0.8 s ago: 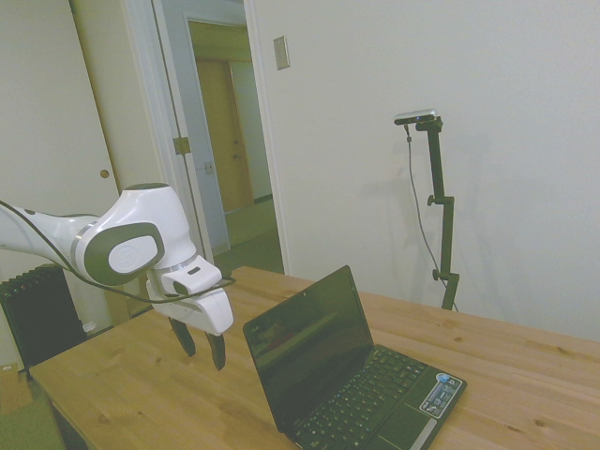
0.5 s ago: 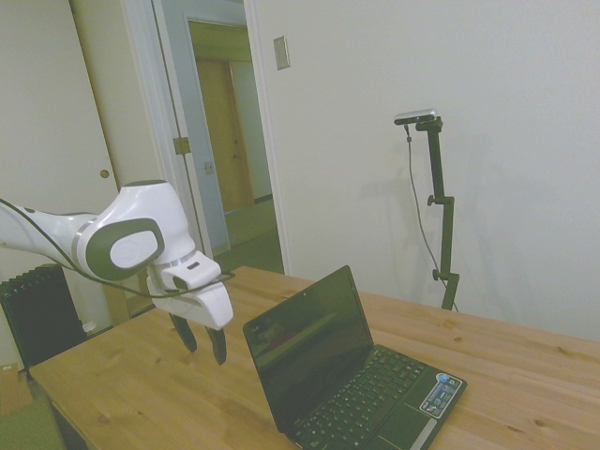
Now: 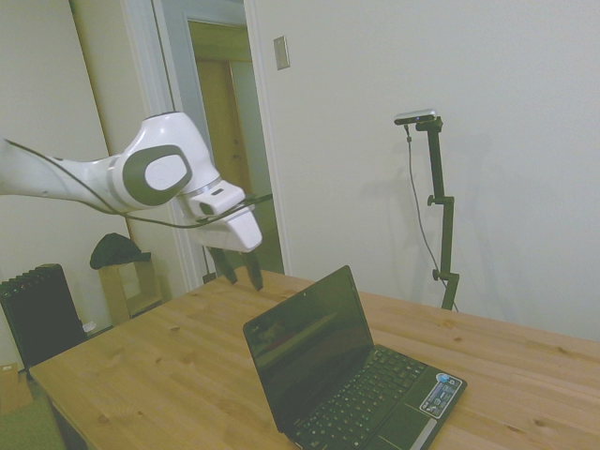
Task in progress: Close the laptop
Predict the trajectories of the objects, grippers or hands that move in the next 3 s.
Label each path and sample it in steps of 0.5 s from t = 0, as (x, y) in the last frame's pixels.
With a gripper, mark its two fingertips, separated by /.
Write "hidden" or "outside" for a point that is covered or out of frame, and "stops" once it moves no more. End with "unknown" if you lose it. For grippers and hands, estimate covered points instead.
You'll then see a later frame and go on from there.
black laptop: (349, 372) (349, 372) (349, 372) (349, 372) (355, 379) (365, 391) (375, 404)
gripper: (259, 284)/(236, 278) (294, 274)/(270, 269) (286, 279)/(264, 273) (280, 296)/(268, 291) (290, 300)/(286, 299) (301, 312)/(301, 312) (350, 358)/(350, 358)

